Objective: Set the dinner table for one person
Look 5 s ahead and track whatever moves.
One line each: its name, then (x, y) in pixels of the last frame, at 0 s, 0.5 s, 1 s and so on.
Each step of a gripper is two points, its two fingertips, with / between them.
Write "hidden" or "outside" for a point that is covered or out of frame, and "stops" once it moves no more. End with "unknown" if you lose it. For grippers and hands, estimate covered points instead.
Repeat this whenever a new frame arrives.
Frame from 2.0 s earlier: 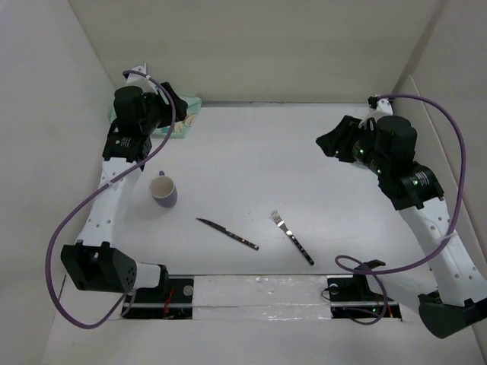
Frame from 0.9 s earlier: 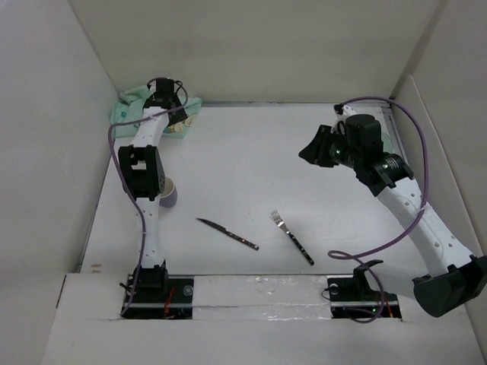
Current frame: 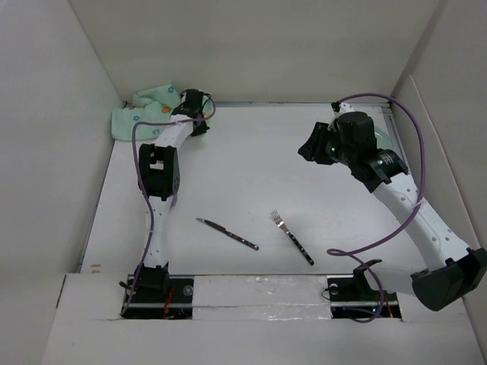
green cartoon placemat: (161, 114) (244, 128) (261, 133) (261, 134) (261, 134) (262, 136) (261, 139) (260, 140) (256, 148) (252, 159) (252, 161)
robot's left gripper: (201, 134)/(203, 133) (269, 158)/(273, 160) (255, 133)/(266, 135) (272, 138)/(286, 141) (276, 138)/(285, 140) (274, 148)/(276, 149) (257, 177)/(259, 178) (267, 163)/(283, 168) (258, 181)/(260, 181) (238, 196)/(248, 201) (262, 173)/(274, 177)
robot's right gripper: (299, 150)/(306, 151) (319, 145)/(322, 146) (322, 155)/(322, 155) (325, 167)/(325, 167) (324, 170)/(326, 171) (322, 168)/(323, 169) (310, 173)/(317, 178) (314, 160)/(320, 164) (316, 158)/(322, 163) (314, 175)/(322, 183) (311, 187)/(317, 194)

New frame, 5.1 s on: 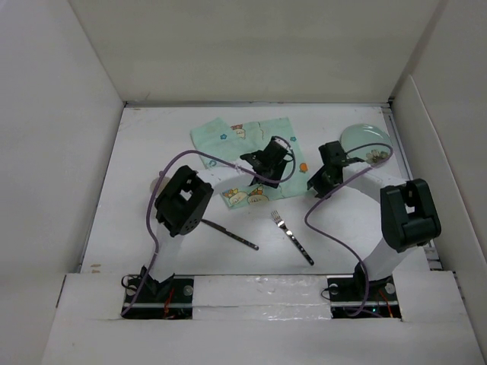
green cartoon placemat: (252, 161) (252, 161) (252, 161) (252, 161) (255, 159) (267, 154) (274, 141) (263, 137) (255, 91) (255, 148) (256, 158)
robot's left gripper: (261, 176)/(273, 181) (264, 172)/(276, 177) (268, 170)/(277, 173) (272, 169)/(274, 169) (265, 143)/(267, 144) (215, 108)/(218, 108) (170, 81)/(173, 80) (185, 91)/(187, 91) (163, 84)/(165, 83) (183, 164)/(185, 163) (185, 180)/(187, 179)
robot's right gripper: (310, 189)/(316, 195) (305, 190)/(308, 193) (307, 191)/(308, 191) (307, 191)/(307, 191) (310, 181)/(310, 181) (324, 155)/(324, 155) (371, 100)/(371, 100) (339, 83)/(339, 83) (344, 84)/(344, 84) (324, 161)/(324, 161) (327, 183)/(327, 183)

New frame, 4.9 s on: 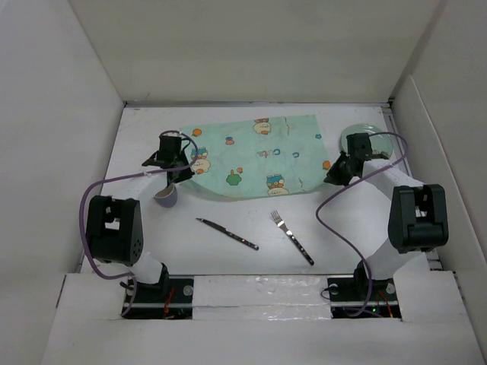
green flower plate: (367, 144) (367, 144) (367, 144) (367, 144) (367, 144) (365, 134) (365, 135) (282, 136) (257, 153) (255, 159) (256, 160)
robot's left gripper: (187, 175)/(189, 175) (183, 180)/(185, 180) (179, 182)/(189, 178) (194, 144)/(202, 142) (200, 143)/(207, 142) (201, 140)/(207, 139) (204, 124)/(210, 123) (200, 115)/(211, 113) (179, 130)/(193, 128) (181, 134)/(194, 132) (179, 127)/(182, 126)
robot's right gripper: (325, 180)/(325, 180) (329, 189)/(329, 189) (328, 179)/(337, 187) (372, 164)/(376, 178) (373, 161)/(374, 170) (373, 151)/(373, 151) (376, 145)/(376, 145) (306, 144)/(306, 144) (277, 160)/(277, 160) (275, 163)/(277, 166) (280, 161)/(290, 168)

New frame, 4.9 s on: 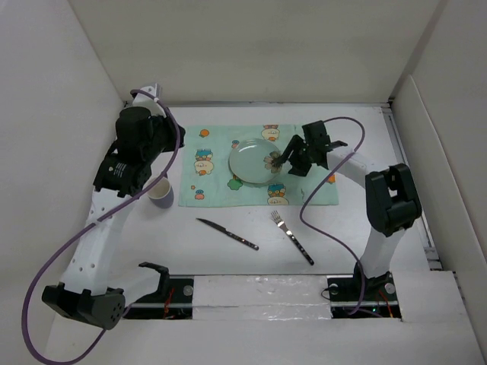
purple mug: (161, 192) (161, 192) (161, 192) (159, 194) (172, 187) (309, 94) (312, 126) (314, 126) stops
robot's left gripper: (180, 130)/(184, 129) (163, 123)/(172, 120) (141, 126)/(152, 121) (150, 138)/(161, 133) (146, 139)/(157, 134) (178, 132)/(188, 129) (194, 140)/(196, 139) (193, 145)/(199, 143) (193, 145)/(201, 143) (199, 139)/(201, 138) (198, 141)/(203, 140)
robot's right gripper: (277, 162)/(287, 171) (233, 153)/(233, 153) (165, 174)/(181, 171) (165, 191)/(178, 190) (184, 181)/(184, 181) (322, 101)/(322, 101) (324, 125)/(324, 125) (329, 127)/(329, 127) (324, 118)/(331, 123) (317, 158)/(317, 158) (291, 237)/(306, 238)

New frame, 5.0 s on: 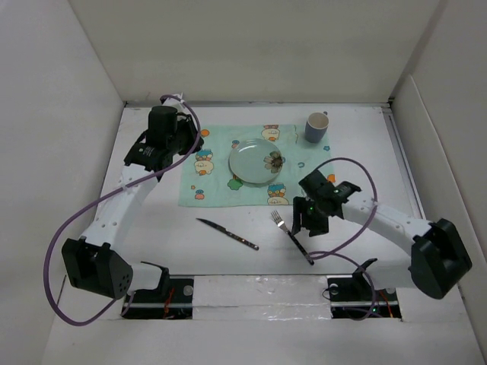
black-handled fork: (292, 237) (291, 238) (274, 219) (236, 183) (214, 165) (212, 163) (210, 167) stops
black-handled knife: (228, 233) (228, 233) (228, 233) (228, 233) (228, 233) (228, 233) (228, 233) (228, 233) (228, 233) (228, 233) (229, 223)
robot's left gripper: (198, 141)/(203, 140) (197, 138)/(201, 137) (190, 130)/(196, 129) (178, 108)/(184, 107) (192, 134)/(197, 133) (194, 143)/(200, 142) (194, 144)/(200, 144) (191, 143)/(196, 143) (184, 142)/(188, 141) stops
robot's right gripper: (292, 234)/(307, 236) (292, 244)/(301, 243) (286, 239)/(288, 239) (227, 179)/(229, 179) (218, 165)/(219, 165) (212, 169)/(213, 169) (210, 172)/(212, 173) (217, 163)/(217, 163) (234, 246)/(247, 238) (236, 245)/(246, 236) (236, 241)/(236, 241)

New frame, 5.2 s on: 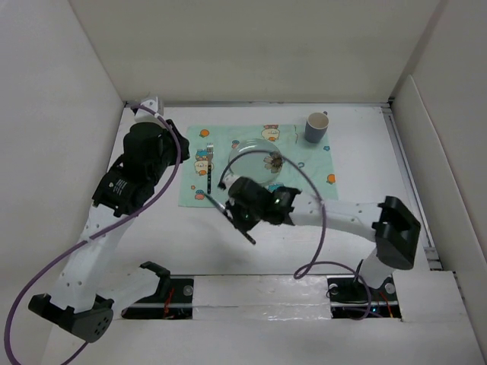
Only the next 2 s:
black-handled knife: (229, 217) (289, 152) (295, 157) (297, 162) (298, 165)
robot's left gripper: (182, 142)/(187, 140) (193, 135)/(199, 134) (197, 137)/(202, 136) (199, 137)/(206, 136) (197, 136)/(208, 135)
robot's right gripper: (238, 222)/(238, 222) (290, 159)/(290, 159) (299, 165)/(299, 165) (299, 170)/(300, 170) (296, 167)/(305, 168)

